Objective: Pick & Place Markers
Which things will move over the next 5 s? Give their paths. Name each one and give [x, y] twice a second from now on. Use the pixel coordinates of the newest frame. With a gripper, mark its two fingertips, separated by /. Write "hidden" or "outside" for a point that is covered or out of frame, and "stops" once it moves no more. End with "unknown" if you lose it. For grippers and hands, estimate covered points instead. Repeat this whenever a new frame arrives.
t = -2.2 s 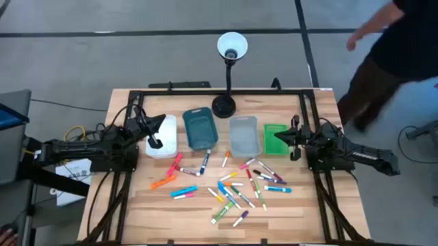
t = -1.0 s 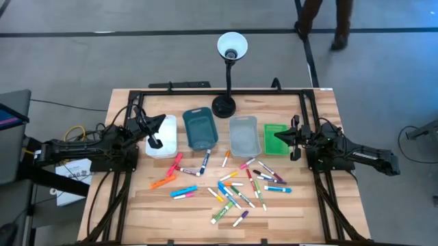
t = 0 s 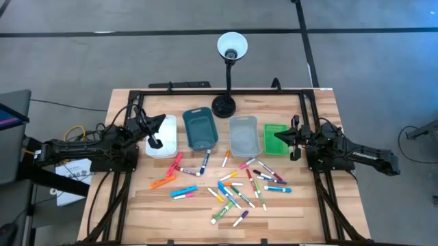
robot's left gripper: [166, 115]/[166, 115] [166, 115]/[166, 115] [166, 115]/[166, 115] [169, 118]/[169, 118] [178, 131]/[178, 133] [194, 140]/[194, 145] [177, 177]/[177, 181] [167, 180]/[168, 185] [165, 181]/[166, 185] [159, 176]/[162, 179] [164, 179]/[166, 183]
robot's right gripper: [274, 135]/[274, 135] [274, 135]/[274, 135] [274, 135]/[274, 135] [274, 135]/[274, 135] [277, 129]/[277, 129] [282, 127]/[282, 127] stops

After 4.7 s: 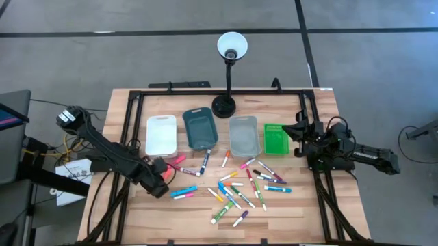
orange highlighter: [163, 177] [166, 180] [165, 166] [164, 153] [163, 141] hidden hidden [167, 140] [170, 141] [174, 141] [174, 141]
robot's left gripper: [160, 176]/[162, 180] [164, 181]/[166, 183] [176, 159]/[177, 161] [168, 128]/[170, 129] [164, 137]/[166, 138] [165, 135]/[169, 137] [183, 140]/[185, 143] [181, 165]/[182, 169] [175, 170]/[176, 174] [172, 166]/[173, 170] [166, 167]/[168, 170]
robot's right gripper: [282, 127]/[282, 127] [282, 127]/[282, 127] [282, 127]/[282, 127] [283, 126]/[283, 126] [283, 126]/[283, 126] [283, 126]/[283, 126] [282, 132]/[281, 127] [253, 140]/[253, 134] [237, 143]/[237, 138] stops

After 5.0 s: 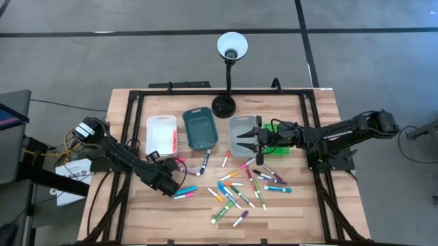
orange highlighter: [174, 141] [174, 141] [173, 138] [172, 135] [171, 135] [169, 133] [167, 131] [167, 131] [167, 131] hidden hidden
pink highlighter: [173, 163] [172, 161] [171, 160] [171, 159] [172, 160] hidden hidden [179, 157] [163, 133] hidden hidden
white plastic container: [162, 136] [162, 136] [160, 136] [158, 135] [158, 135] [155, 132] [153, 130] [153, 130] [154, 131] [154, 133] [154, 135]
robot's left gripper: [166, 167]/[168, 170] [167, 169]/[169, 172] [167, 163]/[169, 166] [174, 174]/[176, 177] [172, 163]/[173, 167] [174, 156]/[176, 163] [174, 157]/[174, 162] [179, 156]/[180, 158] [167, 125]/[169, 127] [151, 130]/[154, 130] [164, 136]/[168, 139]

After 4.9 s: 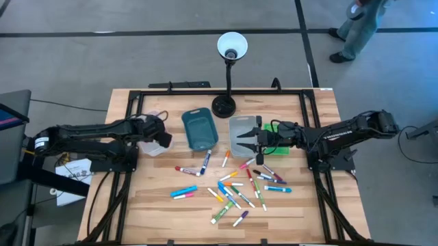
pink highlighter: hidden [157, 132] hidden hidden [159, 135] [157, 135] [158, 138] [162, 140] stops
white plastic container: [153, 134] [156, 140] [159, 141] [159, 140] [159, 139] [157, 139] stops
dry-erase marker with magenta cap: [188, 171] [188, 171] [188, 171] [188, 171] [188, 171] [188, 171] [188, 171] [188, 171] hidden [180, 183] [179, 184]
robot's left gripper: [159, 134]/[164, 136] [168, 147]/[171, 150] [178, 139]/[180, 143] [185, 150]/[186, 154] [193, 163]/[193, 168] [194, 167]/[194, 175] [197, 166]/[196, 174] [196, 163]/[195, 171] [193, 170]/[192, 176] [199, 163]/[199, 163] [184, 178]/[183, 182]
robot's right gripper: [237, 143]/[237, 137] [237, 143]/[237, 138] [236, 145]/[236, 139] [215, 158]/[214, 151] [225, 164]/[223, 154] [238, 158]/[237, 149] [252, 139]/[253, 130] [252, 139]/[253, 130] [251, 141]/[252, 132] stops

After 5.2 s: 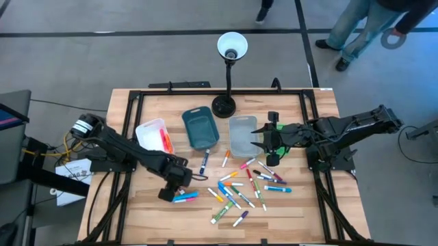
dry-erase marker with magenta cap: [179, 185] hidden hidden hidden hidden [200, 129] [201, 134] stops
robot's left gripper: [182, 182]/[179, 188] [180, 182]/[177, 188] [178, 184]/[177, 187] [188, 174]/[187, 176] [202, 141]/[200, 143] [202, 131]/[201, 133] [202, 135]/[200, 138] [203, 135]/[199, 138] [204, 126]/[202, 132] [205, 153]/[205, 158] [195, 184]/[195, 189]
robot's right gripper: [251, 142]/[251, 134] [251, 142]/[251, 134] [251, 143]/[251, 135] [251, 143]/[251, 135] [252, 147]/[252, 138] [251, 151]/[251, 143] stops

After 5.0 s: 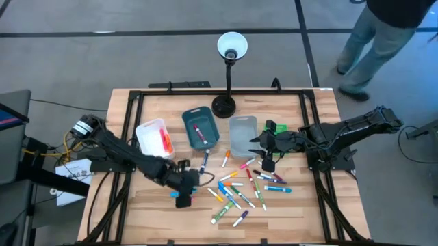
blue highlighter: [183, 192] [183, 192] [183, 191] [185, 184] [170, 161] [155, 138] [155, 138] hidden [151, 141] stops
robot's left gripper: [195, 184]/[195, 189] [184, 187]/[185, 192] [180, 189]/[181, 194] [182, 184]/[183, 186] [170, 146]/[172, 148] [154, 141]/[156, 142] [152, 141]/[155, 142] [152, 139]/[158, 141] [168, 127]/[172, 130] [193, 152]/[195, 157] [205, 163]/[208, 168]
robot's right gripper: [249, 150]/[249, 143] [235, 156]/[236, 149] [234, 156]/[234, 148] [234, 156]/[234, 148] [234, 156]/[234, 148] [234, 156]/[234, 148] [234, 156]/[234, 148] stops

